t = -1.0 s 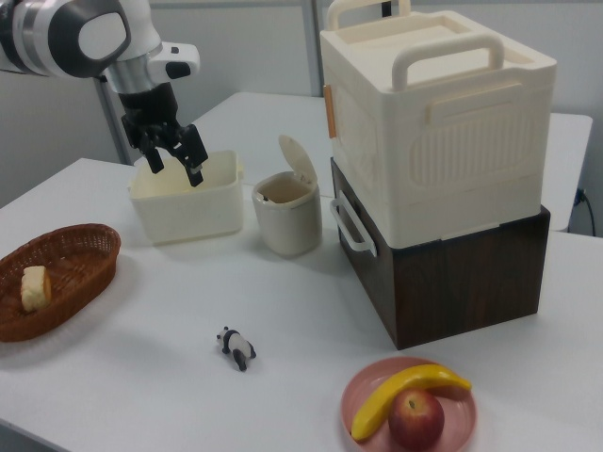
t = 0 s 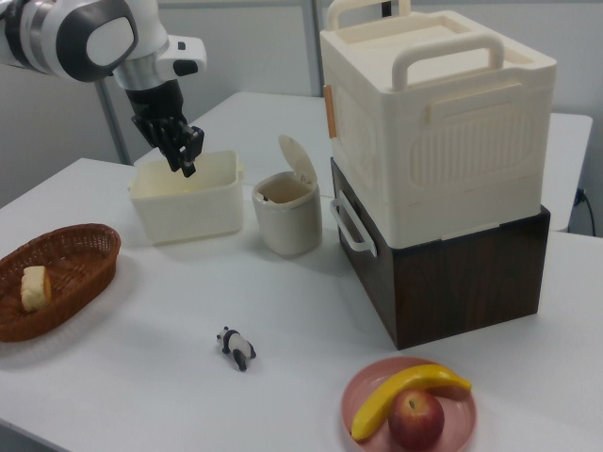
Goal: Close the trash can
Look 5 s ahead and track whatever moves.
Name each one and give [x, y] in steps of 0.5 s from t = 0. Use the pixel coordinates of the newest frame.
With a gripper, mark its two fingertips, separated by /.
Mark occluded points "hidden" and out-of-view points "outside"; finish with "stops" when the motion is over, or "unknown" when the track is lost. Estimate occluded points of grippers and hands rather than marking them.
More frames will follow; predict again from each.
beige trash can lid: [298, 160] [298, 160] [298, 160] [298, 160] [298, 159] [296, 160] [290, 162] [286, 167] [286, 178] [285, 187] [285, 187]
gripper: [194, 175]/[181, 170] [224, 130]/[224, 130] [304, 116]/[304, 116] [309, 116]/[309, 116] [315, 135]/[314, 135] [309, 138]/[309, 138] [301, 142]/[301, 142] [281, 160]/[281, 160] [277, 180]/[277, 180] [276, 190]/[276, 190] [276, 192]/[276, 192]

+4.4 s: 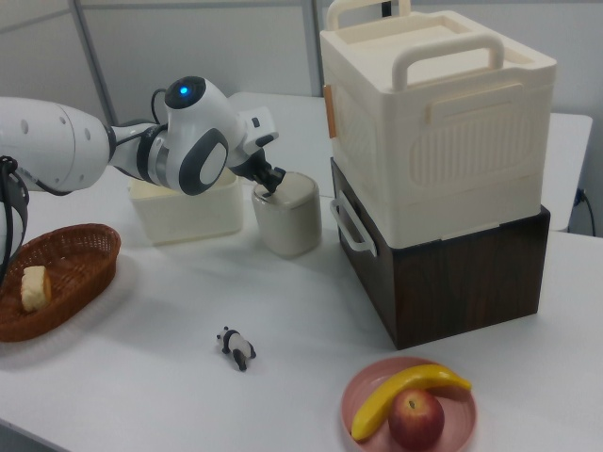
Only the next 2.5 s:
gripper: [276, 190]/[276, 189] [276, 192]/[276, 192] [274, 158]/[274, 158] [221, 146]/[207, 142] [190, 173]/[153, 165] [193, 173]/[152, 166]

